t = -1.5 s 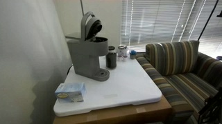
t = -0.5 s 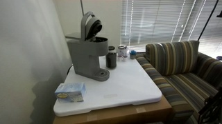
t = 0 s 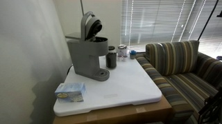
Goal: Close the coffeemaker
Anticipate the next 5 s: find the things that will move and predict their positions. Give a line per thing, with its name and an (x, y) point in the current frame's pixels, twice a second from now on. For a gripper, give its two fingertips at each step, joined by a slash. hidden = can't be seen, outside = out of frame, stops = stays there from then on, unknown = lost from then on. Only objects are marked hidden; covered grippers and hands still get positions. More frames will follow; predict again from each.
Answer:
gripper: outside outside outside outside outside outside outside (103, 1)/outside outside (93, 2)/(82, 0) (89, 3)/(81, 2)

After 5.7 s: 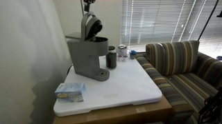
gripper: (87, 12)/(87, 12) (91, 12)/(91, 12) (92, 10)/(92, 10) (90, 5)/(90, 5) (93, 7)/(93, 7) (92, 7)/(92, 7) (89, 8)/(89, 7) (86, 12)/(86, 12) (86, 12)/(86, 12) (99, 19)/(98, 19) (108, 32)/(108, 32)

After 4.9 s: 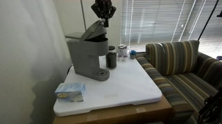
gripper: (106, 28)/(106, 28) (107, 32)/(107, 32) (96, 19)/(95, 19) (90, 16)/(90, 16) (93, 18)/(93, 18) (100, 23)/(100, 23) (103, 26)/(103, 26) (105, 32)/(105, 32) (106, 35)/(106, 35) (105, 30)/(105, 30) (105, 23)/(105, 23)

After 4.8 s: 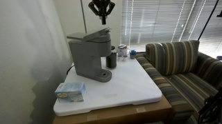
gray coffeemaker: (91, 55) (91, 55) (91, 55) (91, 55) (92, 55) (97, 58) stops
gripper: (104, 25)/(104, 25) (106, 22)/(105, 22) (109, 28)/(109, 28) (110, 32)/(110, 32) (112, 33)/(112, 33) (122, 36)/(122, 37) (122, 38)/(122, 38) (124, 42)/(124, 42) (126, 45)/(125, 45) (125, 44)/(125, 44) (123, 29)/(123, 29)

